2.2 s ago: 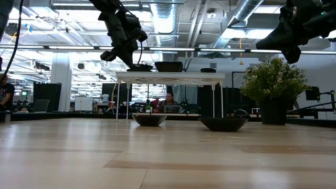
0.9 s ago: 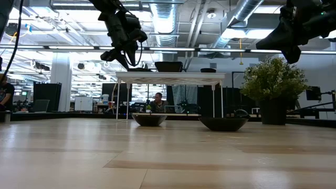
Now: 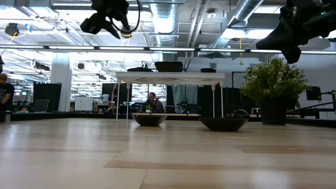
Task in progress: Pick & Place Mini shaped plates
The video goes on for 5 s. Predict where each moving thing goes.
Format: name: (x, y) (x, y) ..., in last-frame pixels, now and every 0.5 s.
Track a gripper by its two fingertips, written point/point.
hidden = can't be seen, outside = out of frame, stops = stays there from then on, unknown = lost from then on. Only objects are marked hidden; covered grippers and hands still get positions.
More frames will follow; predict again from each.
left gripper: (120, 39)/(130, 32) (136, 50)/(148, 39) (139, 60)/(150, 49) (150, 74)/(161, 62) (131, 98)/(147, 92) (128, 114)/(142, 109) (130, 121)/(144, 115) (131, 120)/(144, 115) (133, 120)/(140, 116) (134, 122)/(137, 119) (133, 116)/(134, 114)

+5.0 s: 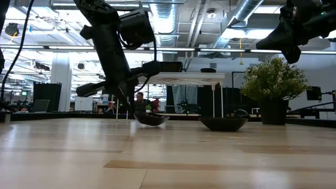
black teardrop-shaped mini plate: (151, 119) (141, 118) (141, 89) (146, 46) (148, 34) (139, 47) (141, 44) (145, 43) (141, 59) (140, 65) (140, 66)
left gripper: (133, 116)/(134, 114) (121, 113)/(123, 110) (120, 86)/(122, 83) (128, 49)/(130, 47) (134, 37)/(135, 35) (126, 48)/(128, 46) (129, 45)/(130, 44) (134, 43)/(135, 42) (129, 57)/(130, 55) (127, 63)/(129, 61) (128, 64)/(130, 62)

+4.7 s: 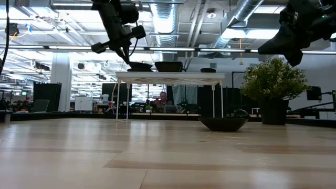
left gripper: (128, 64)/(129, 62) (128, 65)/(130, 63) (126, 59)/(131, 58) (123, 36)/(129, 33) (131, 31)/(136, 27) (137, 35)/(142, 30) (125, 34)/(129, 27) (110, 27)/(113, 20) (103, 22)/(104, 14) (103, 23)/(104, 16) (103, 25)/(104, 17)
right gripper: (258, 50)/(259, 53) (258, 50)/(259, 53) (258, 50)/(259, 53) (257, 47)/(259, 50) (256, 39)/(257, 42) (250, 46)/(250, 50) (241, 67)/(243, 71) (245, 86)/(249, 91) (246, 101)/(254, 107) (240, 108)/(251, 116) (233, 116)/(248, 125)

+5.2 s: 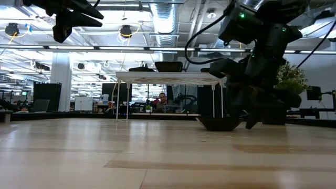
black teardrop-shaped mini plate: (220, 124) (220, 124) (221, 124) (212, 115) (201, 102) (183, 72) (164, 43) (127, 54) (108, 61) (109, 68) (107, 64)
left gripper: (103, 25)/(104, 18) (103, 25)/(104, 17) (103, 24)/(104, 17) (103, 24)/(104, 17) (103, 24)/(104, 17) (101, 28)/(103, 19) (100, 31)/(103, 21) (96, 43)/(103, 24) (88, 61)/(102, 50) (91, 68)/(103, 61) (96, 68)/(102, 64)
right gripper: (230, 119)/(247, 129) (230, 119)/(243, 127) (232, 120)/(236, 124) (221, 111)/(224, 116) (208, 99)/(211, 104) (191, 71)/(194, 75) (175, 43)/(177, 47) (139, 54)/(141, 57) (123, 58)/(126, 61) (120, 65)/(123, 69) (120, 60)/(123, 64)

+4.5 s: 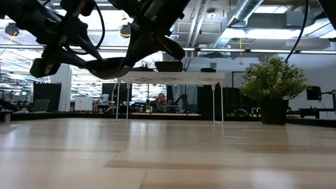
black teardrop-shaped mini plate: (109, 68) (107, 64) (104, 64) (100, 70) (99, 66) (110, 47) (127, 22) (142, 22) (143, 44) (143, 59) (143, 63)
left gripper: (91, 68)/(103, 61) (96, 68)/(102, 64) (97, 71)/(99, 68) (91, 77)/(93, 74) (91, 72)/(93, 69) (102, 54)/(103, 51) (118, 31)/(118, 28) (133, 29)/(133, 27) (133, 46)/(135, 44) (133, 60)/(135, 58) (134, 64)/(135, 62)
right gripper: (120, 65)/(123, 69) (120, 60)/(123, 64) (125, 55)/(129, 60) (137, 51)/(143, 56) (167, 64)/(174, 68) (190, 57)/(194, 62) (209, 49)/(212, 55) (229, 41)/(230, 49) (244, 25)/(243, 35) (249, 20)/(247, 30) (249, 20)/(248, 30)

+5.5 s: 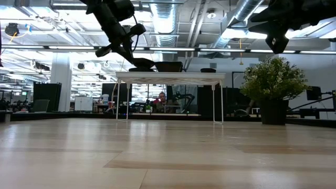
black teardrop-shaped mini plate: (143, 63) (143, 66) (142, 68) stops
left gripper: (134, 64)/(135, 62) (133, 63)/(135, 61) (131, 62)/(135, 60) (132, 55)/(135, 52) (129, 26)/(132, 22) outside outside (97, 7)/(97, 3) (89, 14)/(87, 8) (83, 19)/(79, 12) (83, 20)/(80, 12)
right gripper: (249, 20)/(248, 30) (249, 20)/(248, 30) (249, 20)/(248, 30) (250, 20)/(248, 30) (250, 20)/(248, 30) (250, 19)/(248, 29) (249, 18)/(248, 28) (250, 17)/(248, 27) (253, 15)/(250, 25) (256, 14)/(253, 24) (263, 16)/(258, 25)

